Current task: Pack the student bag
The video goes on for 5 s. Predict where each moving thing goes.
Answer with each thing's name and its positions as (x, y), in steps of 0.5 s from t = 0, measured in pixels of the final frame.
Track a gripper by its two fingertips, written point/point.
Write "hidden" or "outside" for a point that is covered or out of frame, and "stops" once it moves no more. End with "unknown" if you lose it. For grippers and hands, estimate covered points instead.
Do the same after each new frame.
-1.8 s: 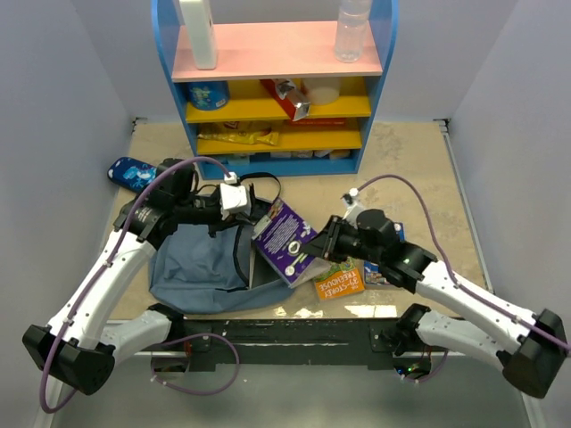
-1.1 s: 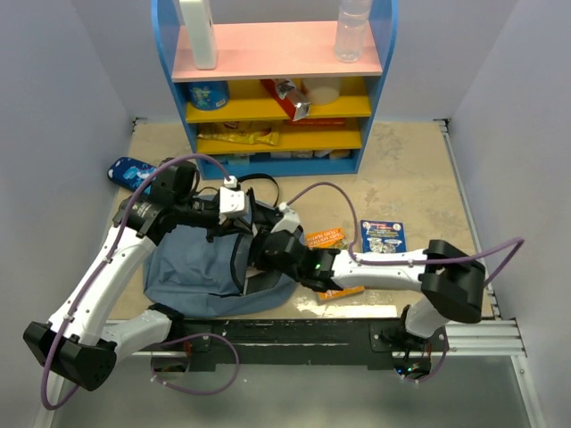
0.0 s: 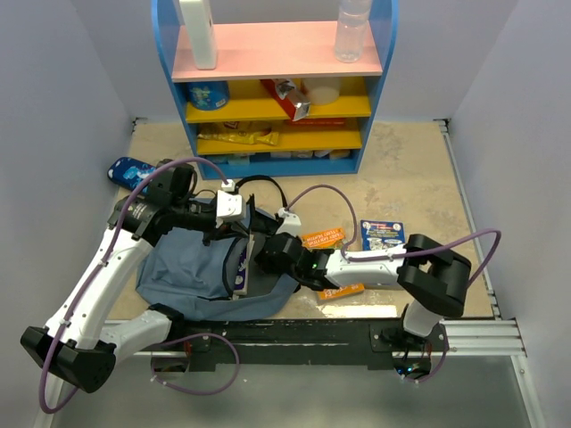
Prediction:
blue book: (385, 253) (385, 253) (385, 253) (385, 253) (378, 234) (370, 206) (369, 200) (369, 200) (369, 201) (373, 204) (381, 207)
robot's left gripper: (248, 233)/(248, 233) (248, 234)/(248, 235) (248, 236)/(248, 236) (248, 236)/(248, 236) (248, 236)/(248, 237) (247, 237)/(247, 237) (246, 238)/(246, 238) (245, 238)/(245, 238) (244, 239)/(244, 239) stops
robot's right gripper: (256, 258)/(256, 258) (324, 201)/(348, 214) (377, 245)/(400, 267) (376, 269)/(393, 296) (379, 245)/(396, 271) (375, 201)/(396, 220) (385, 190)/(405, 211) (344, 187)/(347, 190) (346, 185)/(346, 185) (340, 186)/(340, 186) (341, 209)/(347, 213)

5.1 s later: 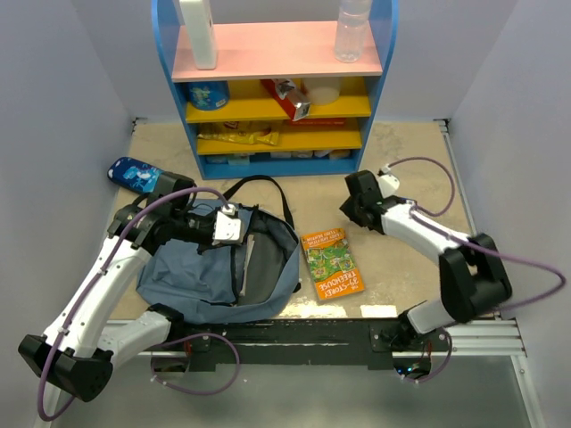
blue book: (382, 207) (382, 206) (381, 197) (369, 183) stops
robot's right gripper: (347, 208)/(354, 214) (379, 234)/(389, 249) (398, 217)/(405, 230) (387, 199)/(397, 211) (375, 199)/(383, 212) (372, 190)/(380, 202) (374, 186)/(381, 198) (373, 186)/(380, 197) (371, 167)/(377, 177) (366, 186)/(372, 197) (365, 191)/(366, 193)

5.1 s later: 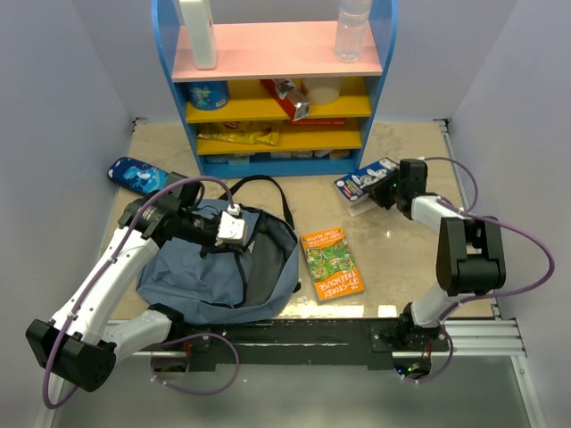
blue book: (368, 183) (360, 185) (307, 225) (267, 247) (243, 253) (234, 257) stops
orange and green book: (333, 264) (333, 264) (333, 264) (333, 264) (333, 264) (333, 264) (333, 264) (330, 255) (324, 237) (321, 232) (320, 230)
robot's left gripper: (244, 250)/(244, 250) (244, 246)/(244, 246) (241, 233)/(241, 234) (241, 233)/(241, 234) (241, 233)/(241, 234) (241, 235)/(241, 235) (242, 234)/(242, 235) (244, 234)/(244, 234) (244, 236)/(244, 236) (240, 241)/(240, 241) (242, 241)/(242, 241)
robot's right gripper: (365, 190)/(367, 193) (356, 198)/(358, 201) (313, 238)/(316, 239) (268, 261)/(271, 262) (237, 260)/(241, 260) (265, 229)/(279, 233) (326, 284)/(326, 284) (336, 300)/(336, 300) (347, 272)/(347, 272) (360, 204)/(360, 204) (311, 246)/(311, 246)

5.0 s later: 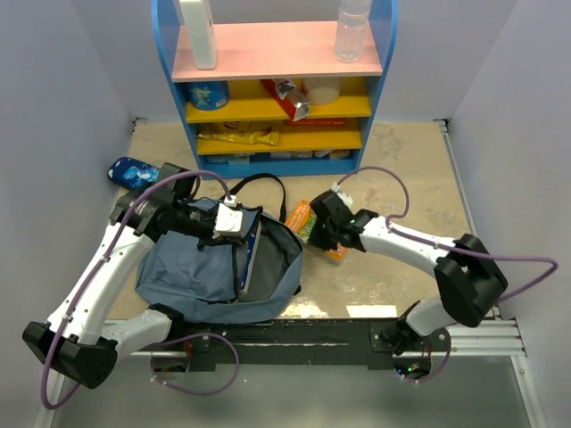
orange and green book: (320, 231) (321, 221) (319, 205) (328, 203) (338, 200) (348, 198) (348, 198) (348, 198) (346, 195) stops
robot's right gripper: (310, 242)/(310, 242) (324, 249)/(324, 249) (320, 229)/(320, 229) (288, 212)/(288, 212) (292, 217)/(292, 217) (315, 210)/(315, 210) (319, 214)/(341, 230) (350, 207)/(370, 227) (348, 193)/(361, 210) (350, 180)/(363, 196) (354, 195)/(366, 211)

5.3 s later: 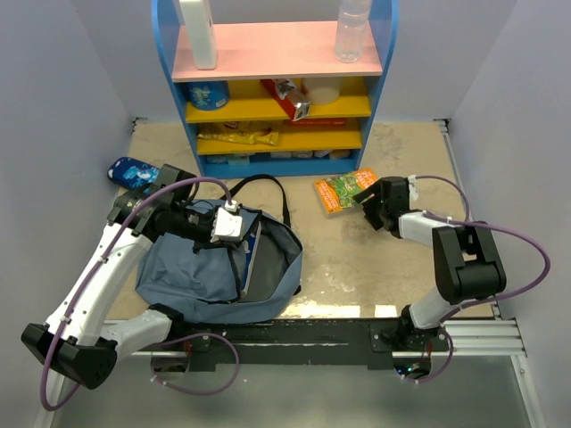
orange and green book: (346, 192) (346, 192) (345, 191) (346, 190) (346, 190) (346, 190) (347, 190) (348, 187) (345, 185) (310, 212) (275, 238)
robot's left gripper: (237, 245)/(237, 245) (238, 246)/(238, 246) (239, 246)/(238, 246) (238, 246)/(238, 246) (238, 246)/(238, 246) (238, 247)/(238, 247) (238, 247)/(238, 247) (238, 247)/(238, 247) (238, 243)/(238, 243) (237, 231)/(237, 232) (238, 230)/(238, 231)
robot's right gripper: (354, 197)/(365, 214) (355, 189)/(364, 205) (355, 174)/(364, 189) (352, 189)/(361, 204) (355, 200)/(358, 205) (359, 186)/(364, 196) (355, 194)/(360, 204) (358, 197)/(358, 197) (359, 186)/(360, 186) (328, 222)/(329, 223) (290, 244)/(290, 244)

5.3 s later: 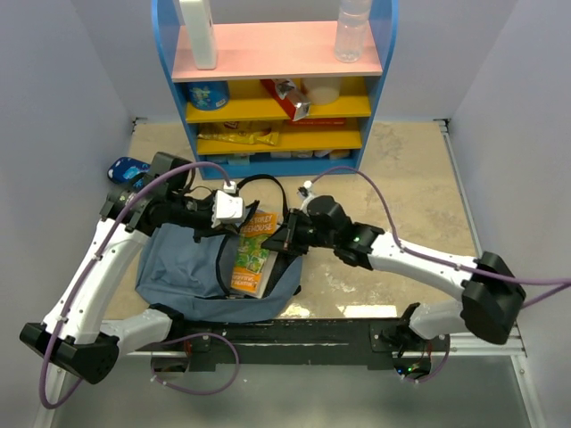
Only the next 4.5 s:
orange and green book: (256, 253) (229, 256) (228, 256) (228, 256) (229, 261) stops
robot's left gripper: (238, 231)/(238, 231) (238, 232)/(238, 232) (237, 233)/(237, 233) (230, 238)/(230, 238) (226, 257)/(226, 257) (221, 260)/(221, 260) (223, 220)/(227, 235) (209, 174)/(228, 210) (143, 135)/(178, 157) (122, 157)/(153, 160)
robot's right gripper: (265, 246)/(265, 246) (228, 244)/(238, 247) (261, 239)/(261, 239) (281, 195)/(281, 195) (247, 226)/(247, 226) (252, 145)/(252, 144) (235, 202)/(235, 202) (249, 207)/(249, 207) (275, 181)/(275, 181) (286, 186)/(296, 184)

